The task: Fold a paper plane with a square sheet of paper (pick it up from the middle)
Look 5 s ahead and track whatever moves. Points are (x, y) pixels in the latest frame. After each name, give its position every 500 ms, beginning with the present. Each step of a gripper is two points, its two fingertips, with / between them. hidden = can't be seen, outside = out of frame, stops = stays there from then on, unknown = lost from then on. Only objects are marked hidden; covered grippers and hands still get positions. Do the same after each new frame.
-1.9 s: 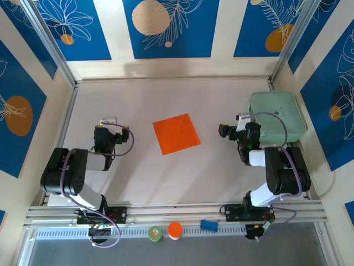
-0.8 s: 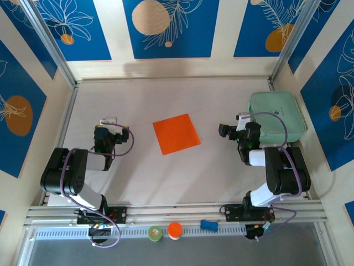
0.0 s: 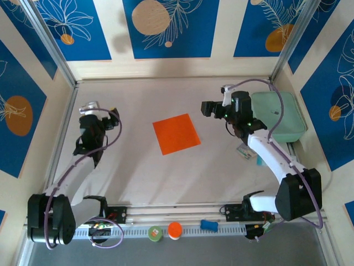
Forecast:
orange paper sheet: (176, 134) (176, 134) (176, 134) (176, 134) (174, 137) (165, 152) (165, 152) (165, 152) (165, 152) (165, 151) (169, 149)
robot's left gripper: (91, 115)/(111, 110) (102, 122)/(119, 114) (105, 126)/(122, 118) (106, 127)/(122, 119) (108, 128)/(124, 120) (114, 134)/(129, 125) (144, 143)/(161, 140) (158, 150)/(174, 153) (159, 150)/(174, 154) (159, 150)/(173, 153) (166, 149)/(170, 150)
robot's right gripper: (206, 104)/(224, 102) (173, 133)/(189, 132) (165, 131)/(179, 125) (166, 137)/(176, 127) (163, 140)/(177, 132) (156, 142)/(173, 140) (191, 127)/(208, 132) (200, 125)/(216, 132) stops

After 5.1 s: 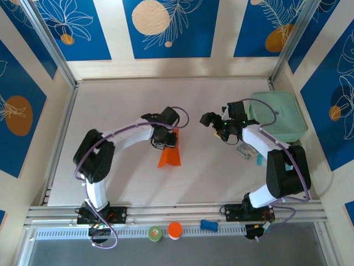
orange paper sheet: (170, 148) (178, 138) (175, 146) (175, 147) (173, 148) (172, 149) (171, 150) stops
robot's left gripper: (169, 145)/(173, 146) (175, 137)/(177, 137) (168, 147)/(172, 146) (166, 148)/(171, 147) (159, 151)/(169, 146) (160, 152)/(168, 149) (160, 153)/(167, 152) stops
robot's right gripper: (202, 123)/(215, 132) (194, 124)/(201, 129) (181, 137)/(184, 138) (178, 145)/(180, 146) (179, 145)/(180, 146) (180, 142)/(182, 143) (190, 139)/(193, 141) (189, 141)/(191, 142) (186, 144)/(189, 146) (181, 147)/(184, 148) (178, 147)/(179, 148)

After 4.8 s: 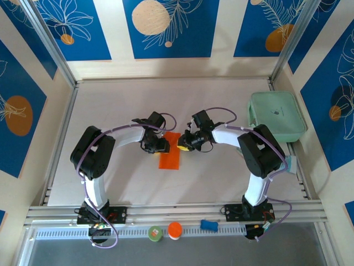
robot's left gripper: (159, 153)/(167, 153) (159, 153)/(167, 153) (159, 153)/(167, 153) (154, 149)/(165, 149) (170, 143)/(173, 143) (171, 151)/(173, 150) (166, 153)/(168, 153) (155, 153)/(158, 153) (165, 151)/(167, 150) (165, 155)/(167, 154) (161, 158)/(163, 158)

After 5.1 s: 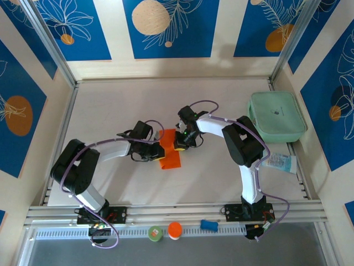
robot's left gripper: (163, 157)/(165, 157) (165, 161)/(167, 160) (158, 170)/(159, 169) (164, 163)/(165, 163) (156, 172)/(157, 172) (163, 148)/(164, 148) (165, 145)/(166, 145) (158, 144)/(159, 143) (164, 141)/(165, 140) (160, 141)/(160, 140) (151, 136)/(153, 135)

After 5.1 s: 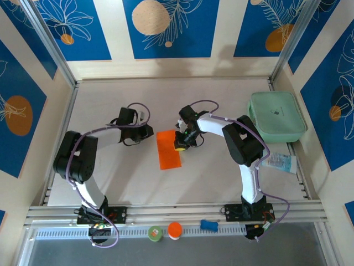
orange paper sheet: (168, 150) (168, 150) (168, 149) (169, 149) (169, 149) (169, 149) (170, 149) (170, 149) (173, 144) stops
robot's left gripper: (152, 134)/(154, 133) (162, 137)/(163, 136) (152, 132)/(153, 131) (163, 134)/(164, 134) (157, 134)/(158, 133) (154, 133)/(156, 132) (165, 139)/(168, 138) (165, 139)/(167, 138) (164, 137)/(166, 136) stops
robot's right gripper: (179, 151)/(179, 151) (179, 151)/(179, 151) (179, 150)/(179, 150) (179, 149)/(179, 149) (180, 148)/(180, 148) (179, 148)/(180, 148) (180, 148)/(180, 148) (179, 148)/(180, 148) (181, 142)/(181, 142) (179, 141)/(180, 141) (169, 151)/(169, 151)

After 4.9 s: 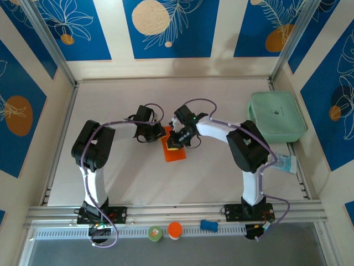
robot's left gripper: (164, 136)/(165, 135) (164, 136)/(165, 135) (167, 134)/(169, 133) (167, 130)/(171, 128) (168, 139)/(171, 137) (168, 139)/(171, 137) (168, 139)/(171, 137) (169, 135)/(173, 133) (168, 137)/(171, 136) stops
robot's right gripper: (170, 148)/(170, 148) (169, 158)/(169, 158) (171, 154)/(171, 154) (188, 151)/(192, 154) (185, 155)/(190, 158) (185, 154)/(188, 156) (186, 153)/(187, 154) (189, 154)/(189, 154) (187, 153)/(187, 153) (174, 146)/(174, 146) (173, 145)/(173, 145)

